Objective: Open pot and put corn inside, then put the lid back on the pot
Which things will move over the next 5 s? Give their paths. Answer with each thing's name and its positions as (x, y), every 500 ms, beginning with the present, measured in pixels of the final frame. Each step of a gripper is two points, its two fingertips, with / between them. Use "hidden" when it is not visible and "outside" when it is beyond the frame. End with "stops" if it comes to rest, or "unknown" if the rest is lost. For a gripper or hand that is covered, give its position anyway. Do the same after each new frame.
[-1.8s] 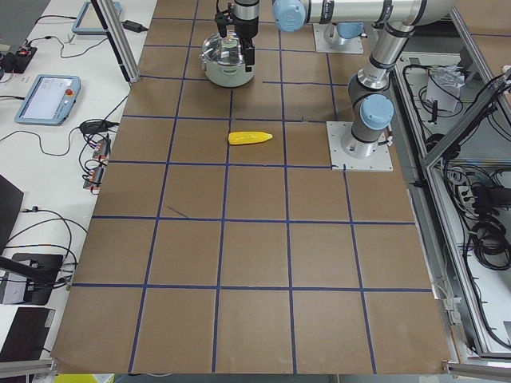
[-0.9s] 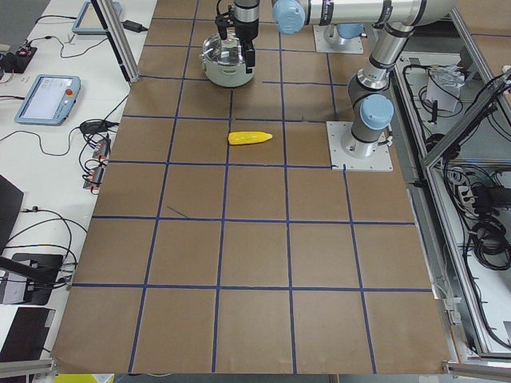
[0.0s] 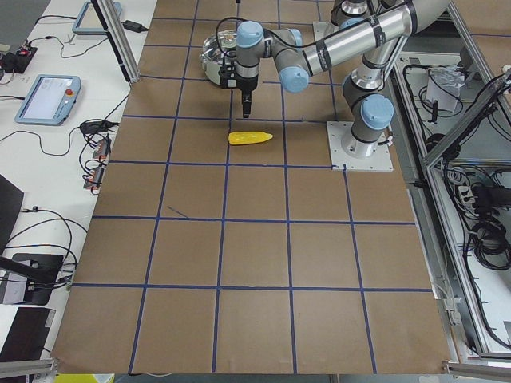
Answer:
yellow corn cob: (249, 138) (249, 138) (249, 138) (249, 138) (248, 138) (246, 137) (246, 130) (245, 119) (245, 103) (244, 88) (245, 79)
robot's left gripper: (246, 118)/(245, 102) (250, 134)/(249, 118) (247, 142)/(244, 126) (245, 146)/(242, 130) (243, 146)/(241, 135) (239, 142)/(238, 137) (238, 134)/(237, 130) (237, 117)/(236, 113) (237, 97)/(236, 94) (237, 90)/(236, 87) (237, 86)/(236, 82)
robot's right gripper: (237, 4)/outside (237, 14)/(237, 4) (232, 28)/(232, 16) (230, 38)/(230, 27) (229, 42)/(230, 30) (226, 43)/(227, 32) (224, 44)/(224, 34) (224, 45)/(224, 35) (224, 45)/(225, 37) (225, 44)/(225, 37) (224, 41)/(224, 34)

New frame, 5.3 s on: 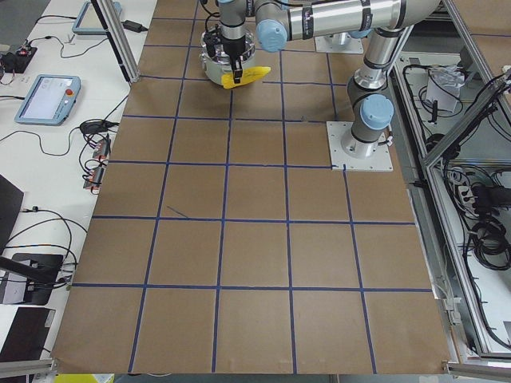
yellow corn cob: (245, 77) (242, 56) (238, 37) (234, 36) (229, 34) (226, 35) (225, 40) (226, 47) (228, 56) stops
robot's left gripper: (237, 82)/(236, 78) (234, 62)/(233, 58) (230, 42)/(229, 39) (222, 34)/(222, 31) (217, 37)/(217, 34) (218, 41)/(218, 38) (217, 45)/(217, 42) (217, 49)/(219, 36) (219, 52)/(221, 38) (230, 70)/(231, 55) (238, 77)/(236, 61)
robot's right gripper: (223, 35)/(223, 28) (222, 10)/(222, 4) outside outside outside outside outside outside outside outside (240, 14)/(239, 8)

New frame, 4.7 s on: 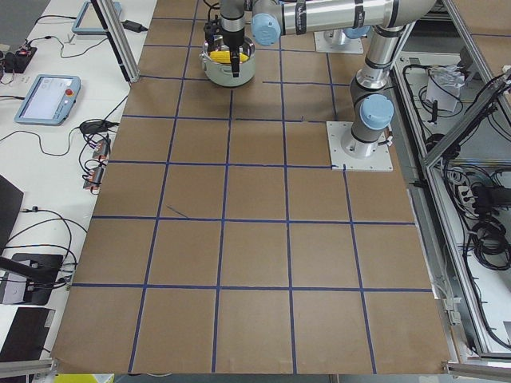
robot's right gripper: (246, 1)/outside (234, 25)/(233, 19) (223, 35)/(223, 29) (221, 38)/(220, 32) (223, 41)/(223, 34) (226, 42)/(225, 36) (227, 43)/(226, 37) (226, 42)/(225, 36) (225, 43)/(224, 37) (222, 43)/(221, 36) (222, 44)/(221, 32)

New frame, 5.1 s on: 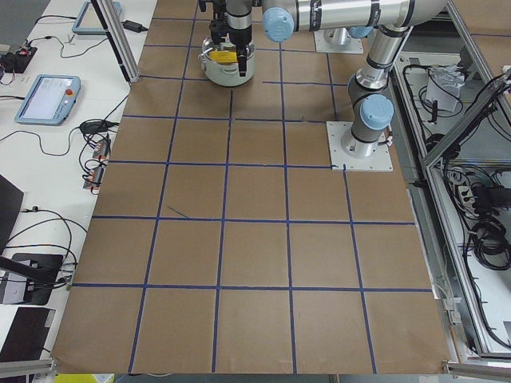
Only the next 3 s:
robot's right gripper: (222, 43)/(220, 30) (215, 24)/(216, 12) outside outside outside outside outside

